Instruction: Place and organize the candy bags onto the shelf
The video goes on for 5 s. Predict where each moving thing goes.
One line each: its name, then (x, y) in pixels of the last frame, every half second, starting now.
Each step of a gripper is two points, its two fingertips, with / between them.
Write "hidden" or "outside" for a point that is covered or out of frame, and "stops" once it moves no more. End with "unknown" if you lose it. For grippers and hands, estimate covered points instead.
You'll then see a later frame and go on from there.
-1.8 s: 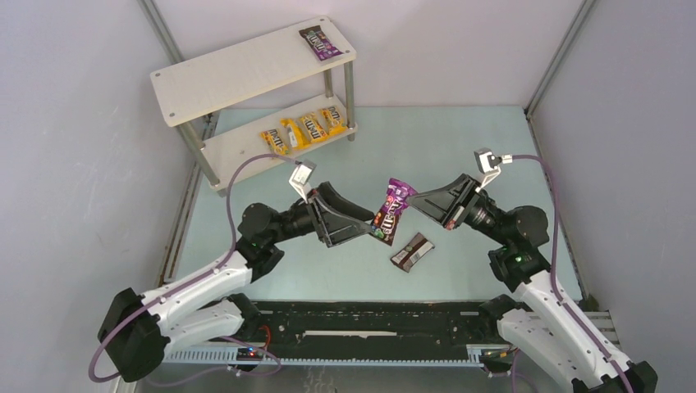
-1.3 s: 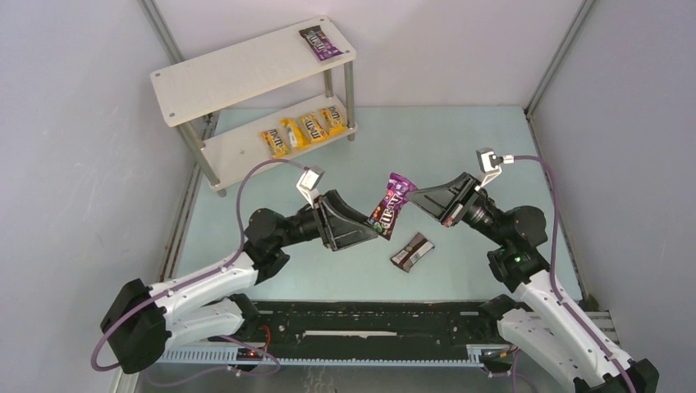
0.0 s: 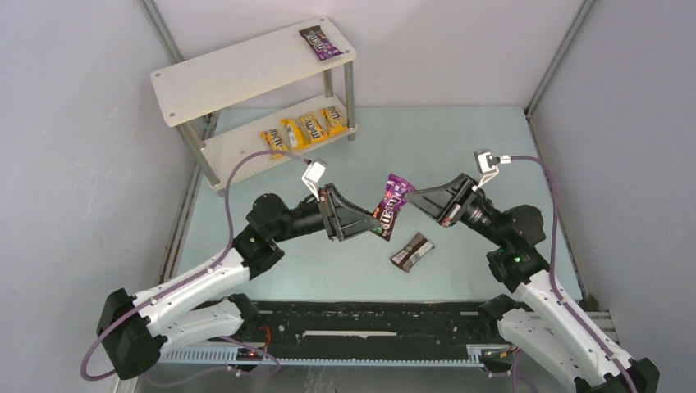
purple M&M's candy bag: (391, 206) (376, 195) (323, 126) (284, 56) (285, 39) (290, 45) (298, 47) (299, 50) (296, 55) stops
robot's left gripper: (379, 218)/(380, 221) (372, 214)/(373, 215) (311, 154)/(314, 155) (282, 69)/(284, 67) (288, 48)/(289, 45) (292, 63)/(294, 60) (294, 60)/(296, 56) (294, 57)/(299, 43) (276, 70)/(291, 48) (277, 65)/(292, 45) (283, 57)/(296, 38)
robot's right gripper: (404, 194)/(404, 194) (406, 192)/(407, 190) (416, 169)/(428, 172) (419, 182)/(436, 184) (424, 177)/(442, 179) stops

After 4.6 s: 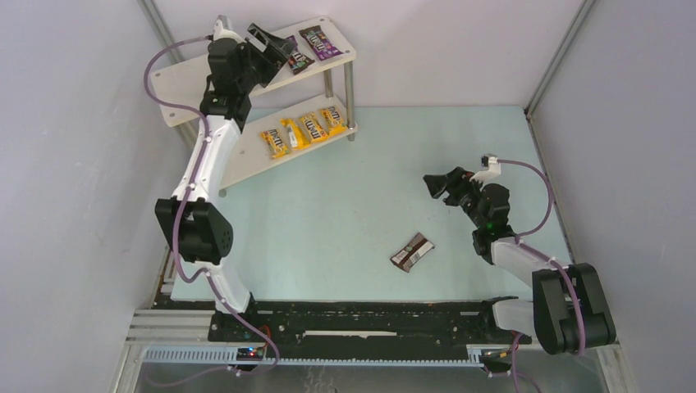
robot's left gripper: (279, 62)/(294, 43) (285, 54)/(297, 36) (290, 50)/(303, 31) (287, 66)/(302, 47) (294, 66)/(310, 47) (270, 109)/(288, 91) (311, 147)/(338, 154) (311, 159)/(340, 174) (318, 165)/(346, 179) stops
robot's right gripper: (426, 176)/(441, 179) (427, 176)/(442, 180) (427, 177)/(442, 181) (427, 177)/(442, 181) (428, 177)/(442, 181) (428, 177)/(443, 181) (412, 182)/(432, 185) (411, 218)/(430, 227) (422, 245)/(441, 258) (416, 243)/(433, 259) (413, 234)/(428, 248)

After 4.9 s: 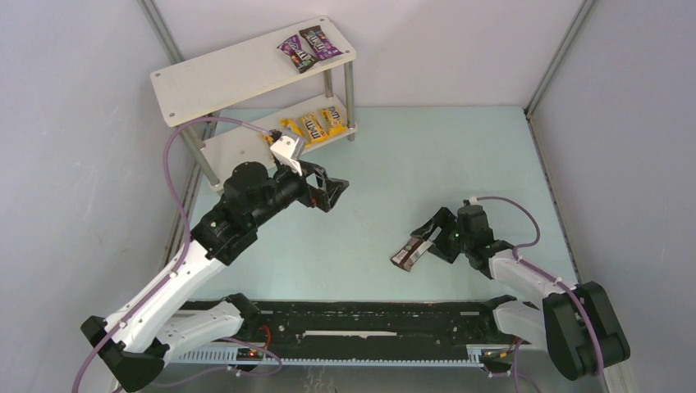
brown candy bag with white label: (412, 251) (408, 248) (408, 247) (406, 246) (406, 245) (403, 245) (399, 242) (399, 235) (404, 227) (401, 222) (396, 214)
robot's left gripper: (319, 166)/(347, 181) (320, 167)/(348, 181) (320, 167)/(348, 181) (319, 166)/(347, 181) (319, 167)/(347, 182) (319, 167)/(347, 182) (321, 167)/(348, 183) (325, 170)/(352, 186) (374, 216)/(391, 221) (392, 235)/(404, 239) (394, 236)/(394, 236)
robot's right gripper: (413, 234)/(428, 249) (415, 234)/(424, 241) (412, 233)/(423, 241) (399, 227)/(416, 234) (402, 235)/(426, 240) (399, 236)/(416, 239) (401, 232)/(407, 233) (400, 225)/(406, 226) (408, 213)/(413, 215) stops

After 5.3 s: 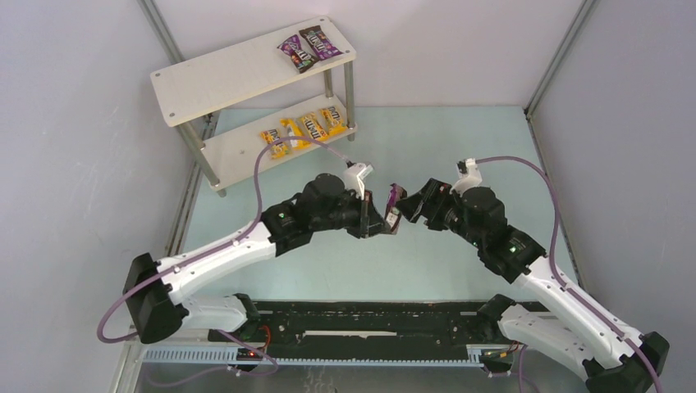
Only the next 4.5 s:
brown candy bag with white label: (393, 208) (323, 133) (266, 67) stops
robot's left gripper: (389, 226)/(389, 226) (303, 145)/(303, 145) (271, 73)/(271, 73) (274, 65)/(274, 65) (276, 67)/(276, 67) (269, 73)/(274, 58) (252, 93)/(269, 78) (305, 137)/(332, 145) (280, 139)/(311, 158) (251, 143)/(283, 163)
robot's right gripper: (397, 203)/(418, 208) (415, 171)/(439, 179) (401, 184)/(425, 187) (401, 181)/(424, 184) (403, 181)/(424, 185) (404, 180)/(425, 185) (404, 180)/(425, 185) (408, 182)/(430, 188) (439, 182)/(468, 180) (490, 204)/(518, 190)

